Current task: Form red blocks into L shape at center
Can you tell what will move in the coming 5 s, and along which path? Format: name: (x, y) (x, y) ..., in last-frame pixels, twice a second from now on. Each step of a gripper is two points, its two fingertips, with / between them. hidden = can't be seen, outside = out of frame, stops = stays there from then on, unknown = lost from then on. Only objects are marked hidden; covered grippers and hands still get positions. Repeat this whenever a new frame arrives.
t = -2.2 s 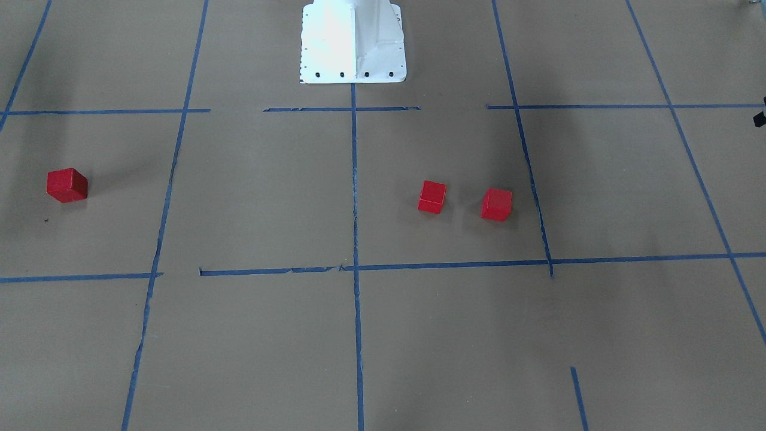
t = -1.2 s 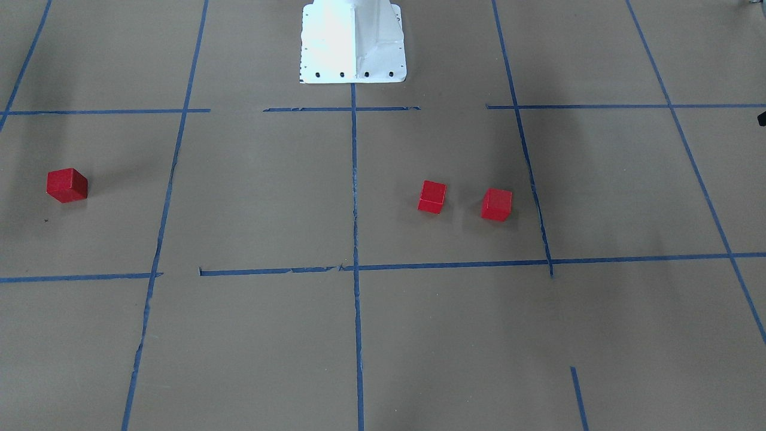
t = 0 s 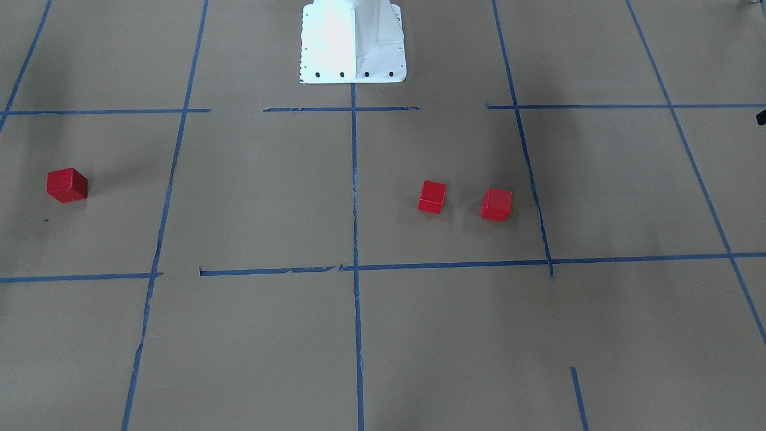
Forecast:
red block: (67, 184) (67, 184) (67, 184) (67, 184) (68, 185) (69, 186) (95, 183) (164, 172) (234, 172) (305, 171) (349, 172)
robot's right gripper: outside (23, 153)/outside (60, 167)/(15, 176) (74, 175)/(30, 183) (84, 178)/(41, 186) (84, 183)/(43, 190) (91, 183)/(66, 189) (181, 170)/(158, 177) (302, 162)/(279, 165) (356, 171)/(333, 171) (363, 174)/(340, 173)

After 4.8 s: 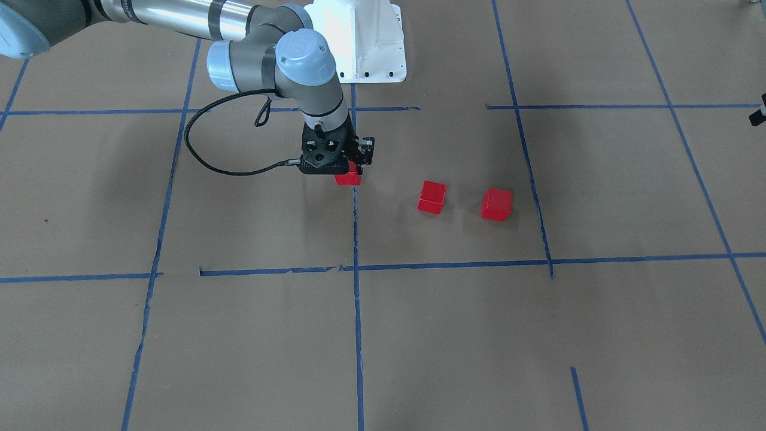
robot's left gripper: outside/(755, 120) outside/(753, 121) outside/(752, 121) outside/(753, 121) outside/(749, 122) (755, 147)/(711, 133) (646, 167)/(606, 151) (513, 175)/(473, 161) (474, 183)/(434, 172) (462, 187)/(422, 178) (455, 194)/(415, 185)
robot's right gripper: (361, 174)/(338, 174) (367, 175)/(344, 175) (370, 177)/(347, 176) (369, 178)/(345, 177) (376, 176)/(336, 176) (361, 149)/(318, 154) (303, 126)/(260, 133) (254, 117)/(211, 126) stops

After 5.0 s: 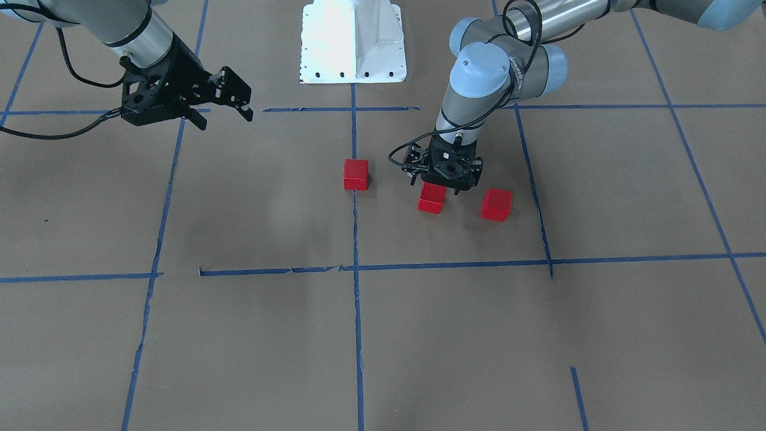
red block: (432, 198) (432, 198) (427, 198) (423, 198) (398, 206) (380, 207) (368, 203) (360, 200) stops
robot's left gripper: (455, 194)/(415, 185) (454, 202)/(414, 195) (452, 207)/(416, 200) (438, 206)/(415, 202) (411, 214)/(386, 210) (385, 220)/(360, 218) (372, 211)/(348, 210) (373, 208)/(349, 208) (372, 206)/(348, 206) stops

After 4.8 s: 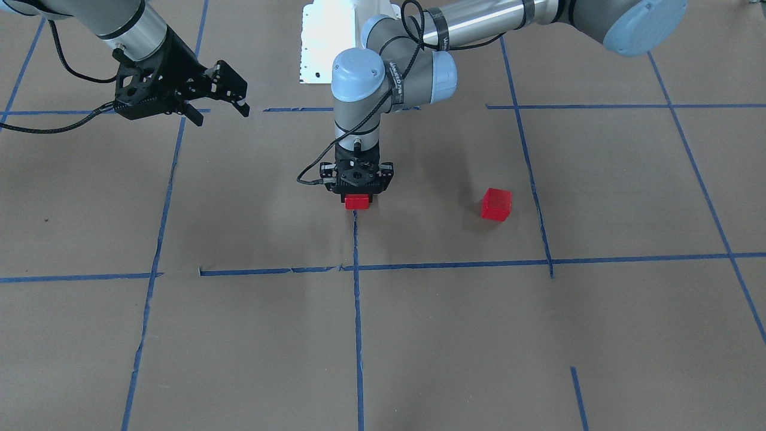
robot's left gripper: (369, 202)/(345, 202) (370, 202)/(345, 202) (376, 202)/(341, 202) (388, 199)/(344, 198) (463, 213)/(419, 207) (518, 217)/(474, 211) (531, 219)/(488, 214) (531, 223)/(489, 216) (526, 222)/(485, 215) stops

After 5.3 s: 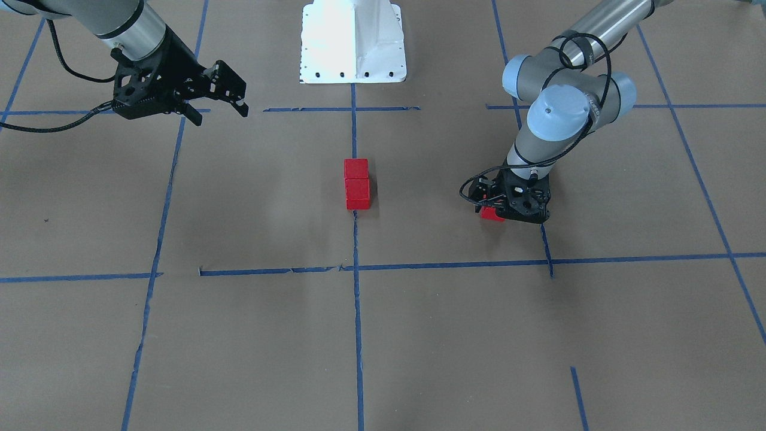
red block: (494, 206) (496, 205) (497, 205) (481, 199) (463, 193) (438, 187) (414, 182) (406, 184) (398, 186) (391, 187) (388, 189)
robot's left gripper: (518, 218)/(480, 212) (513, 218)/(483, 213) (509, 217)/(485, 213) (503, 211)/(478, 208) (474, 199)/(451, 206) (437, 182)/(424, 199) (425, 179)/(421, 199) (414, 182)/(413, 202) (402, 182)/(401, 202) (399, 182)/(401, 202) (393, 184)/(396, 205)

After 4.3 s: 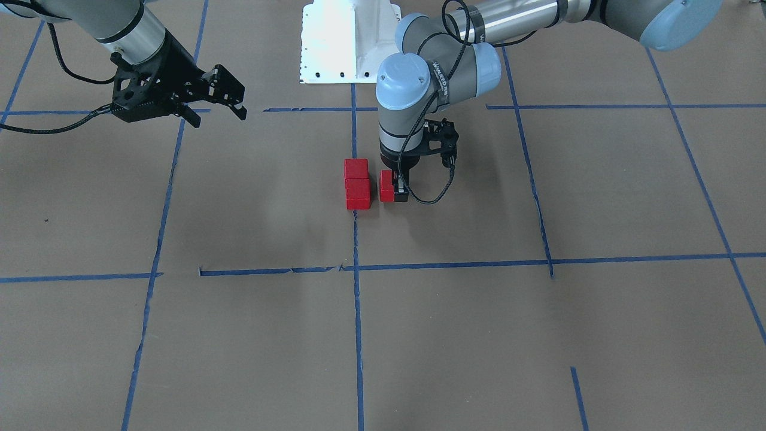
robot's left gripper: (400, 181)/(400, 202) (395, 184)/(398, 204) (392, 185)/(395, 206) (389, 186)/(392, 207) (389, 188)/(391, 209) (388, 185)/(391, 210) (387, 178)/(390, 212) (390, 162)/(388, 197) (444, 134)/(428, 166) (546, 140)/(514, 163) (689, 134)/(648, 145)
robot's right gripper: (244, 117)/(201, 125) (244, 118)/(201, 125) (244, 118)/(201, 125) (244, 118)/(201, 125) (244, 117)/(201, 125) (244, 116)/(201, 124) (244, 116)/(201, 124) (240, 115)/(197, 123) (174, 130)/(131, 133) (66, 144)/(19, 148) outside

